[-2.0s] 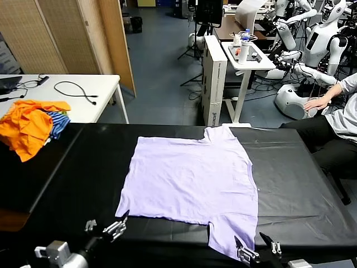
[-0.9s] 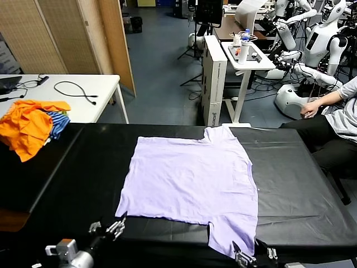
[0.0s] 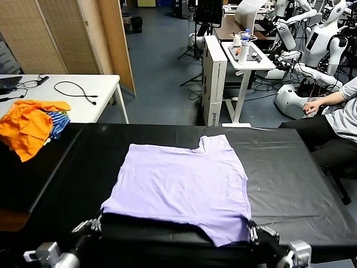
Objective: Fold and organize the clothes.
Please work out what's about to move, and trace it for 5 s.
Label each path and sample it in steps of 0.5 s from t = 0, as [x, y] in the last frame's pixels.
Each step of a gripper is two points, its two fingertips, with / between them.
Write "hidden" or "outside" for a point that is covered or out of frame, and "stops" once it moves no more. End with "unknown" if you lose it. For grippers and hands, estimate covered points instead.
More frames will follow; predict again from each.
lavender T-shirt: [185, 186] [185, 178] [186, 176] [187, 175] [187, 175] [187, 175] [186, 176] [180, 180] [176, 186] stops
robot's left gripper: [102, 221]/[104, 221] [103, 211]/[105, 211] [113, 186]/[116, 186] [119, 176]/[121, 176] [122, 176]/[124, 176] [112, 182]/[132, 182] [110, 193]/[131, 192] [117, 195]/[126, 195] [110, 203]/[112, 203] [101, 216]/[104, 215] [77, 206]/[102, 204]
robot's right gripper: [240, 249]/[238, 249] [241, 211]/[239, 212] [237, 189]/[235, 189] [237, 182]/[235, 182] [237, 184]/[235, 184] [254, 196]/[232, 200] [256, 207]/[235, 211] [244, 212]/[240, 212] [239, 215]/[237, 215] [242, 217]/[238, 219] [251, 196]/[229, 205]

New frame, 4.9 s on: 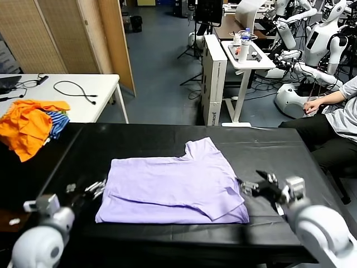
lavender T-shirt: [175, 187] [175, 187] [175, 187] [175, 187] [174, 186] [174, 185] [174, 187] [174, 192] [174, 197] [174, 200] [173, 200]
robot's left gripper: [80, 211]/[105, 209] [90, 174]/[112, 172] [104, 156]/[123, 155] [103, 159]/[121, 157] [105, 160]/[122, 159] [114, 160]/[116, 160] [114, 157]/[116, 157] [110, 159]/[112, 159] [108, 173]/[110, 174] [107, 189]/[109, 189] [101, 197]/[111, 197]
robot's right gripper: [252, 206]/[229, 216] [250, 161]/[229, 166] [234, 140]/[215, 144] [227, 141]/[209, 145] [224, 145]/[210, 148] [217, 147]/[215, 148] [218, 139]/[217, 139] [228, 150]/[226, 151] [233, 173]/[232, 174] [234, 193]/[232, 194] [234, 189]/[222, 195]

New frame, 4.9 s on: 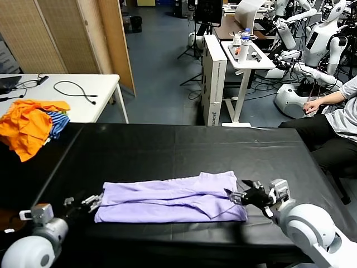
lavender T-shirt: [173, 200] [173, 200] [173, 200] [174, 200] [176, 200] [177, 200] [179, 200] [180, 200] [175, 199] [167, 196] [159, 194]
robot's left gripper: [105, 197]/[110, 197] [83, 185]/[105, 183] [97, 184]/[116, 181] [99, 188]/[118, 185] [115, 186]/[117, 185] [117, 178]/[120, 177] [99, 184]/[119, 182] [102, 193]/[121, 189] [115, 192]/[118, 191] [92, 180]/[95, 180] [84, 177]/[87, 177]
robot's right gripper: [232, 192]/[225, 195] [244, 172]/[224, 178] [240, 167]/[220, 168] [233, 172]/[220, 173] [232, 172]/[230, 172] [234, 177]/[230, 177] [251, 171]/[230, 175] [254, 170]/[232, 175] stops

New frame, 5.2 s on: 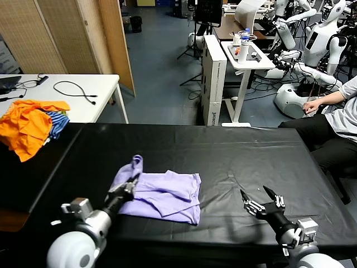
lavender T-shirt: [156, 193] [161, 194] [167, 195] [166, 197] [165, 197] [165, 197] [167, 197] [169, 197] stops
robot's left gripper: [109, 175]/[112, 175] [157, 178]/[159, 178] [176, 182]/[178, 182] [183, 189]/[187, 190] [157, 174]/[177, 179] [130, 171]/[152, 175] [125, 173]/[147, 176] [121, 173]/[143, 176] [121, 179]/[141, 179] [132, 182]/[149, 180] [137, 186]/[153, 184]
robot's right gripper: [258, 181]/[235, 185] [262, 189]/[238, 192] [261, 192]/[237, 195] [257, 191]/[233, 196] [230, 184]/[210, 195] [206, 177]/[188, 182] [192, 179]/[183, 181] [198, 189]/[196, 189] [216, 173]/[197, 180] [228, 170]/[208, 177] [229, 172]/[209, 178]

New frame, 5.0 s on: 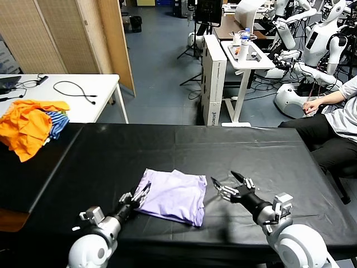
lavender T-shirt: [171, 197] [150, 194] [119, 189] [71, 181] [117, 184] [138, 198] [142, 198] [146, 198] [154, 197] [164, 195] [171, 194]
robot's left gripper: [137, 186]/[153, 184] [146, 184]/[148, 184] [105, 181]/[108, 180] [41, 167]/[44, 167] [111, 172]/[113, 172] [157, 186]/[171, 188] [125, 168]/[148, 172] [115, 166]/[138, 169] [112, 168]/[135, 170] [114, 169]/[137, 171] [103, 172]/[126, 173]
robot's right gripper: [229, 172]/[209, 178] [228, 172]/[208, 178] [232, 173]/[211, 179] [232, 176]/[211, 181] [237, 180]/[216, 185] [226, 184]/[206, 190] [193, 197]/[175, 200] [174, 205]/[163, 207] [191, 197]/[190, 197] [208, 193]/[201, 195] [235, 184]/[214, 189]

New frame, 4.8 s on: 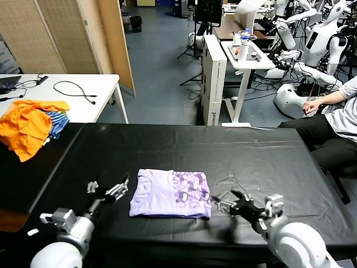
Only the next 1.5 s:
robot's left gripper: [111, 172]/[133, 174] [98, 183]/[122, 183] [98, 202]/[123, 201] [98, 209]/[123, 209]
robot's right gripper: [226, 194]/[206, 199] [254, 176]/[230, 181] [261, 197]/[236, 201] [260, 201]/[235, 205]

